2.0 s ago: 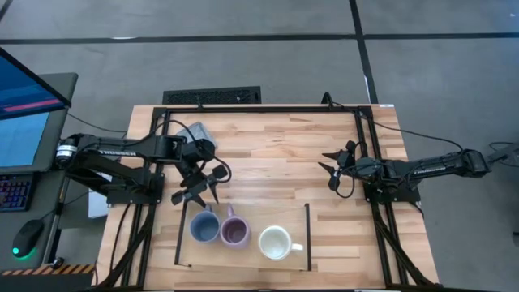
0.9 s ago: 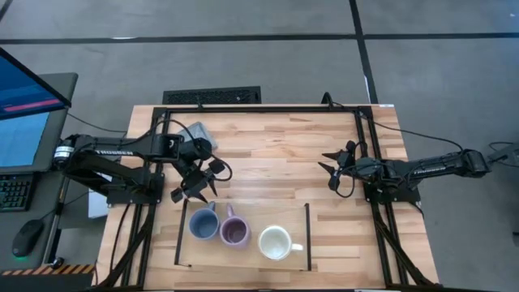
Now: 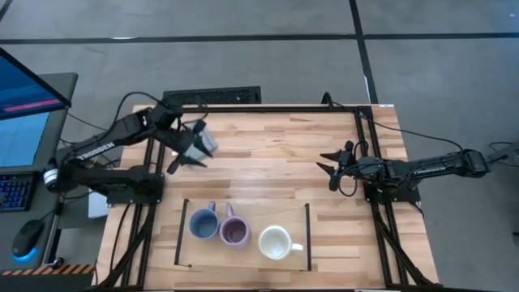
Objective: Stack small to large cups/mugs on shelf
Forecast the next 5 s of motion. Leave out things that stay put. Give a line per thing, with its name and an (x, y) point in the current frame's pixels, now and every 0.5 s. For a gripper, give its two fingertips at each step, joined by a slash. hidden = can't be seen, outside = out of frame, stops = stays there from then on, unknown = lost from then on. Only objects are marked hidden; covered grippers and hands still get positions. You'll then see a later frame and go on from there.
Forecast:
robot's left gripper: (212, 157)/(207, 166) (201, 129)/(202, 138) (191, 140)/(193, 148) stops
robot's right gripper: (316, 163)/(320, 154) (316, 163)/(320, 154) (317, 182)/(314, 172) (314, 210)/(308, 199) (312, 246)/(306, 234) (313, 263)/(308, 251) (311, 262)/(306, 251) (311, 263)/(306, 253) (309, 270)/(303, 260) (304, 264)/(299, 254) (298, 255)/(294, 244)

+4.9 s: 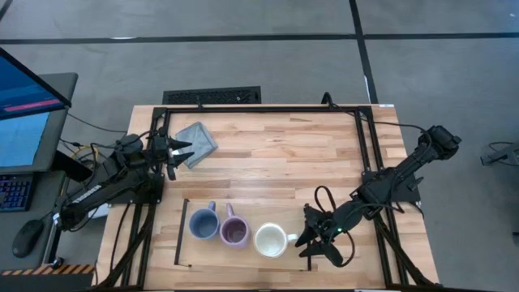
white mug: (272, 240) (268, 237) (267, 234) (266, 232) stops
robot's left gripper: (192, 143)/(194, 151) (192, 144)/(194, 151) (192, 144)/(194, 151) (192, 144)/(194, 151) (192, 144)/(194, 151) (192, 144)/(194, 151) (192, 143)/(194, 151) (188, 134)/(191, 142) (175, 121)/(181, 127) (168, 115)/(176, 119) (174, 119)/(181, 124)
robot's right gripper: (299, 256)/(295, 246) (291, 245)/(288, 234) (286, 234)/(282, 223) (282, 225)/(278, 214) (280, 221)/(276, 210) (279, 213)/(276, 202) (282, 196)/(279, 185) (299, 164)/(298, 153) (315, 138)/(319, 129) (328, 129)/(334, 121) (331, 132)/(336, 125)

